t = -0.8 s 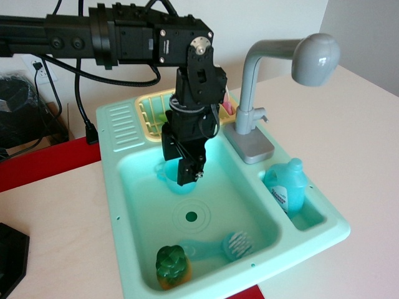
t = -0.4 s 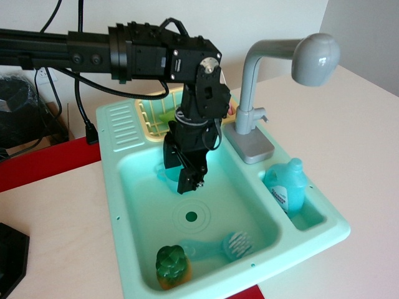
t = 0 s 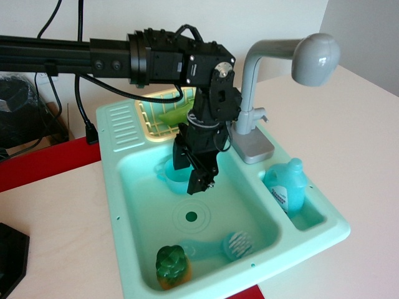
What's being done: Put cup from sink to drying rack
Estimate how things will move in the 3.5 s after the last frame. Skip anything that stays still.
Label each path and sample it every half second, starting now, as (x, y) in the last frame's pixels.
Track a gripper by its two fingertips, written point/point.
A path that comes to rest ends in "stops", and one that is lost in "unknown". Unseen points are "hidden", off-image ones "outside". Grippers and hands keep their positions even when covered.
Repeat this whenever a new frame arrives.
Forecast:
blue plastic cup: (178, 175) (178, 175) (177, 176) (175, 176) (187, 138) (176, 99) (170, 88) (177, 102)
black robot gripper: (191, 193)/(178, 169) (188, 198)/(177, 176) (184, 200)/(176, 182) (178, 196)/(175, 184) (194, 159)/(190, 146) (184, 114)/(180, 102) (178, 102)/(173, 91) (185, 115)/(181, 105)

